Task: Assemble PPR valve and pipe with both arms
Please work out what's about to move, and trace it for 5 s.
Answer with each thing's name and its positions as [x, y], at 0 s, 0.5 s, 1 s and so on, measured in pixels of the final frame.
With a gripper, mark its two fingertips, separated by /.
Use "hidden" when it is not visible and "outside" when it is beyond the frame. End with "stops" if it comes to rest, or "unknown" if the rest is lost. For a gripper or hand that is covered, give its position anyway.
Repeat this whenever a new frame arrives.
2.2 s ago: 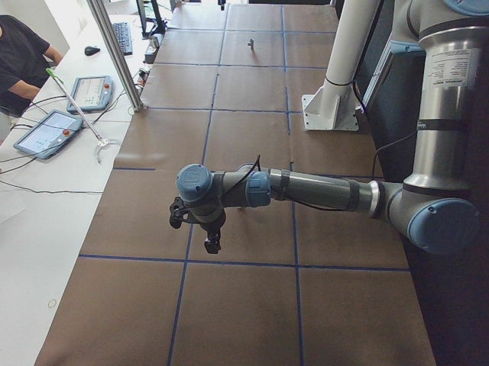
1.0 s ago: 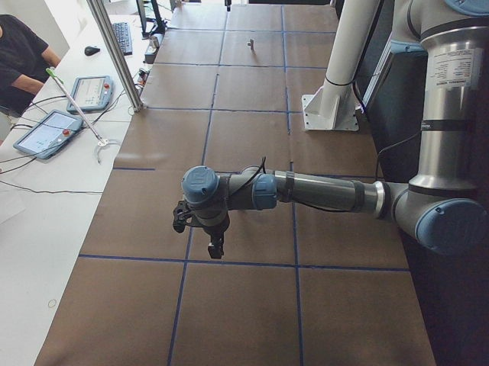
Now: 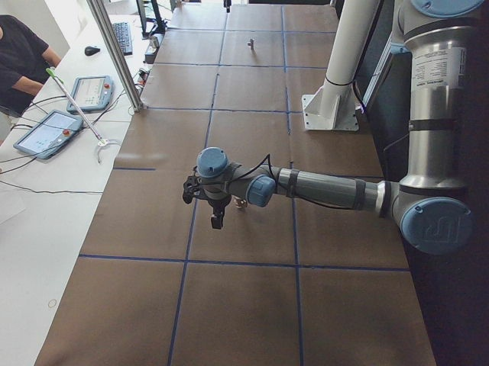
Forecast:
white and brass PPR valve: [241, 200] [241, 200] [241, 200] [241, 200] [236, 186] [232, 173] [232, 152] [236, 127] [240, 101] stops
left gripper: [216, 229]/[219, 225] [229, 207]/[231, 203] [235, 201]/[237, 197] [237, 204]/[238, 200] [233, 189]/[235, 186] [229, 174]/[231, 171] [230, 152]/[232, 149] [234, 126]/[236, 123] [238, 100]/[240, 98] stops

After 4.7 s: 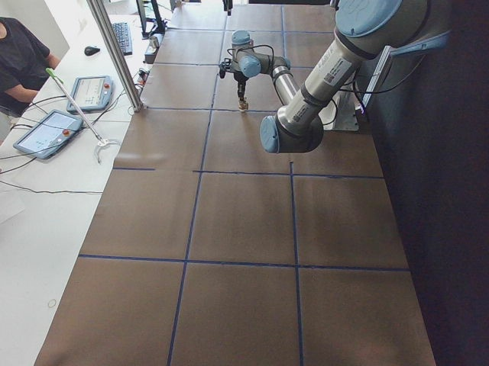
right gripper: [228, 16]/[230, 14] [228, 16]/[230, 15] [229, 19]/[231, 17] [231, 24]/[233, 23] [234, 30]/[235, 29] [246, 39]/[248, 37] [248, 40]/[249, 39] [248, 42]/[250, 40] [249, 42]/[250, 41] [248, 40]/[249, 38] [244, 51]/[245, 49]

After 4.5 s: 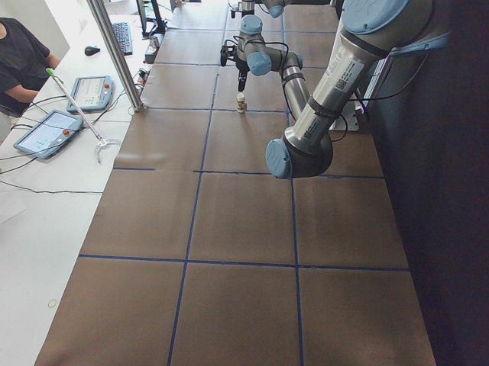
left gripper: [241, 91]/[242, 89] [242, 99]/[244, 96] [244, 106]/[246, 103] [246, 113]/[247, 110] stops
right gripper: [248, 40]/[249, 38] [244, 51]/[245, 50] [239, 63]/[241, 61] [235, 75]/[237, 73] [236, 80]/[238, 77] [238, 84]/[239, 82] [239, 87]/[240, 85] [239, 89]/[241, 86] [240, 90]/[241, 88] [240, 90]/[241, 88] [239, 85]/[240, 83]

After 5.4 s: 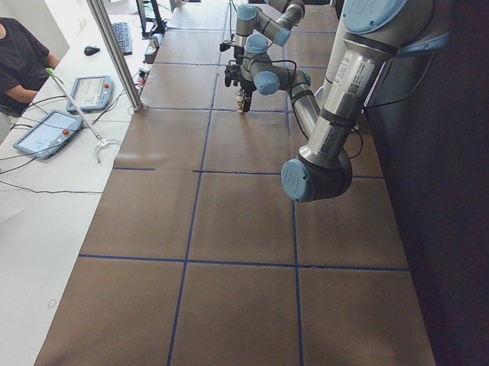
left gripper: [245, 112]/[247, 109] [235, 132]/[237, 129] [225, 152]/[228, 149] [217, 184]/[220, 181] [214, 218]/[218, 214] [221, 242]/[226, 238] [224, 252]/[228, 249] [224, 255]/[228, 251] [225, 258]/[228, 254] [221, 252]/[225, 248] [221, 249]/[225, 245]
right gripper: [237, 79]/[238, 77] [234, 60]/[235, 58] [230, 42]/[232, 39] [234, 24]/[235, 22] [238, 11]/[240, 10] outside outside outside [243, 6]/[244, 5] stops

